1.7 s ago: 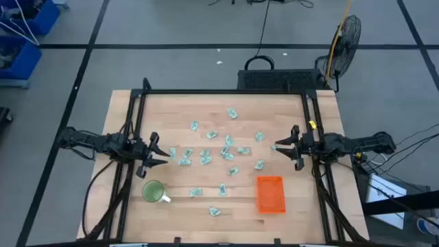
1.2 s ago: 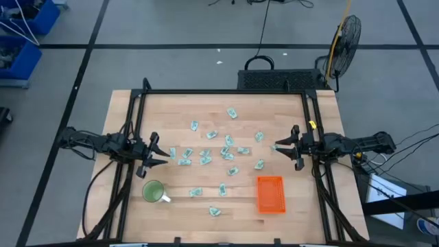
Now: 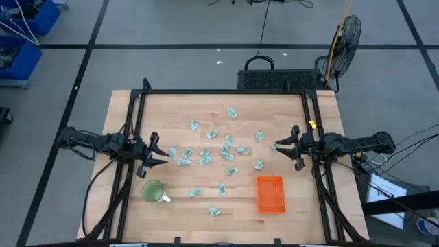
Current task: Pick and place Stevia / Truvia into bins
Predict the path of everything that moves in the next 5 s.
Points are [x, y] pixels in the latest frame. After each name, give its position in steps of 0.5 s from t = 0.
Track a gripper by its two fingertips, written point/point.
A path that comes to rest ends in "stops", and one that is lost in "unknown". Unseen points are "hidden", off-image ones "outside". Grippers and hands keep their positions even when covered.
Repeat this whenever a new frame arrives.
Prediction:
robot's left gripper: [170, 157]/[167, 163] [170, 157]/[167, 163] [170, 157]/[167, 163] [170, 157]/[167, 163] [169, 157]/[167, 163] [163, 152]/[161, 157] [162, 150]/[159, 156] [161, 149]/[159, 155] [160, 144]/[158, 151] [165, 131]/[164, 136] [171, 122]/[172, 128]

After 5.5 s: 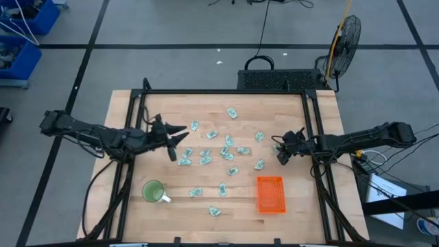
green sweetener packet: [276, 148] [266, 157] [265, 168] [270, 182] [274, 190] stops
green sweetener packet: [259, 137] [259, 137] [259, 137] [259, 137] [259, 137] [259, 137] [259, 137] [259, 136] [259, 136] [254, 143] [262, 165]
robot's left gripper: [188, 128]/[191, 134] [195, 134]/[197, 139] [195, 133]/[198, 138] [195, 134]/[197, 138] [195, 134]/[197, 138] [195, 131]/[198, 135] [194, 113]/[197, 116] [193, 110]/[196, 113] [193, 110]/[196, 113] [192, 114]/[195, 117] [192, 114]/[195, 117]
robot's right gripper: [277, 148]/[280, 145] [270, 152]/[270, 152] [266, 170]/[266, 170] [276, 188]/[276, 188] [275, 187]/[275, 185] [273, 187]/[272, 184] [267, 157]/[267, 152] [259, 137]/[261, 132] [260, 134]/[262, 130] [257, 136]/[257, 135] [264, 173]/[264, 173]

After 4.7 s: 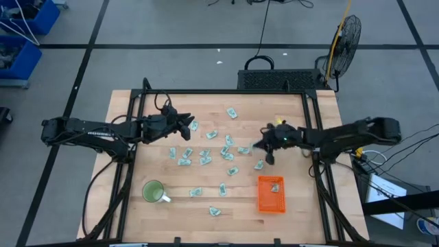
green sweetener packet: [252, 146] [269, 178] [270, 185] stops
robot's left gripper: [192, 114]/[195, 117] [192, 114]/[195, 117] [192, 114]/[195, 117] [192, 114]/[195, 117] [196, 108]/[199, 112] [190, 108]/[194, 112] [177, 142]/[181, 145] [167, 154]/[172, 155] [168, 152]/[173, 153] [168, 152]/[173, 153] [175, 153]/[175, 153]
robot's right gripper: [253, 147]/[253, 147] [270, 173]/[270, 173] [270, 182]/[270, 182] [269, 184]/[269, 182] [269, 184]/[268, 181] [266, 157]/[266, 152] [266, 157]/[266, 150] stops

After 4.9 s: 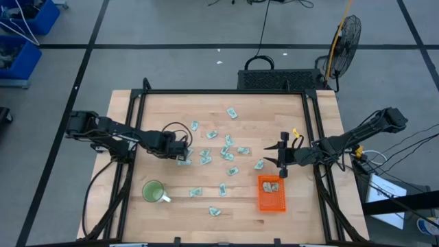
green sweetener packet: hidden hidden [234, 139] [263, 165] [270, 185] [269, 188] stops
robot's left gripper: [172, 153]/[174, 154] [205, 143]/[205, 143] [234, 137]/[235, 138] [265, 169]/[265, 169] [268, 187]/[268, 187] [263, 185]/[263, 187] [256, 154]/[257, 157] [242, 127]/[244, 130] [236, 108]/[237, 111] [231, 114]/[232, 117] [230, 115]/[232, 119]
robot's right gripper: [264, 157]/[264, 149] [261, 153]/[262, 146] [263, 144]/[264, 138] [264, 146]/[264, 139] [267, 144]/[267, 137] [267, 143]/[268, 136] [265, 154]/[265, 146] [263, 153]/[263, 146] [253, 156]/[253, 150] [261, 165]/[260, 159] [260, 162]/[260, 159]

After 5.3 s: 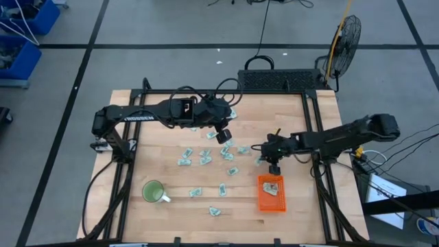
green sweetener packet: [259, 161] [268, 187] [268, 191] stops
green sweetener packet: [243, 150] [243, 150] [243, 150] [243, 150] [243, 150] [244, 152] [251, 162] [271, 189] [268, 188] [266, 187] [265, 187]
robot's left gripper: [230, 115]/[232, 119] [230, 115]/[232, 118] [231, 115]/[233, 118] [229, 113]/[230, 116] [223, 115]/[224, 119] [224, 119]/[225, 122] [224, 124]/[226, 128] [225, 127]/[226, 131] [225, 127]/[226, 131] [204, 111]/[206, 115] [199, 106]/[201, 109]
robot's right gripper: [260, 160]/[260, 159] [271, 187]/[270, 186] [269, 185]/[268, 181] [250, 157]/[249, 150] [244, 155]/[244, 148] [245, 152]/[244, 151] [253, 167]/[253, 166] [273, 188]/[272, 186] [266, 181]/[264, 175] [246, 146]/[246, 140] [232, 123]/[233, 118]

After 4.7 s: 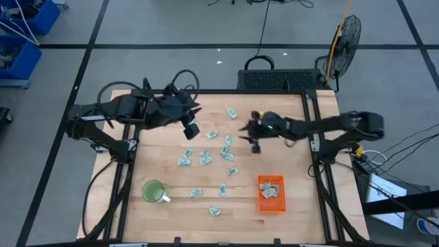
green sweetener packet: [276, 188] [276, 188] [276, 188] [276, 188] [276, 188] hidden hidden [279, 198] hidden hidden hidden
green sweetener packet: [267, 187] [267, 187] [267, 187] [267, 187] [267, 187] [268, 188] [269, 191] [270, 196] [269, 195] hidden hidden
green sweetener packet: [272, 191] [272, 191] [272, 191] [272, 191] [272, 191] [273, 193] [274, 197] [276, 201] [275, 201] hidden hidden
green sweetener packet: [268, 193] [268, 193] [268, 193] [268, 193] [268, 193] [268, 194] [269, 198] [270, 202] [270, 202] [269, 192] [265, 179]
green sweetener packet: [265, 187] [265, 187] [265, 187] [265, 187] [265, 187] [265, 188] [267, 192] [268, 196] [268, 196] [265, 187] hidden
green sweetener packet: [232, 113] [232, 113] [232, 113] [231, 113] [231, 119] hidden hidden [270, 189] [271, 197] [268, 188] [265, 177]
orange plastic basket: [272, 193] [272, 193] [272, 193] [272, 193] [272, 193] [273, 195] [274, 200] [276, 204] [275, 204] [274, 193] [270, 180]
robot's left gripper: [199, 104]/[201, 108] [200, 109]/[201, 112] [197, 115]/[198, 119] stops
robot's right gripper: [238, 135]/[238, 130] [230, 119]/[232, 115] [233, 115]/[235, 111] [232, 118]/[234, 115] [232, 117]/[232, 117] [253, 158]/[253, 157] [274, 179]/[274, 179] [279, 198]/[279, 198] [278, 200]/[277, 198] [269, 186]/[267, 180] [262, 168]/[261, 163]

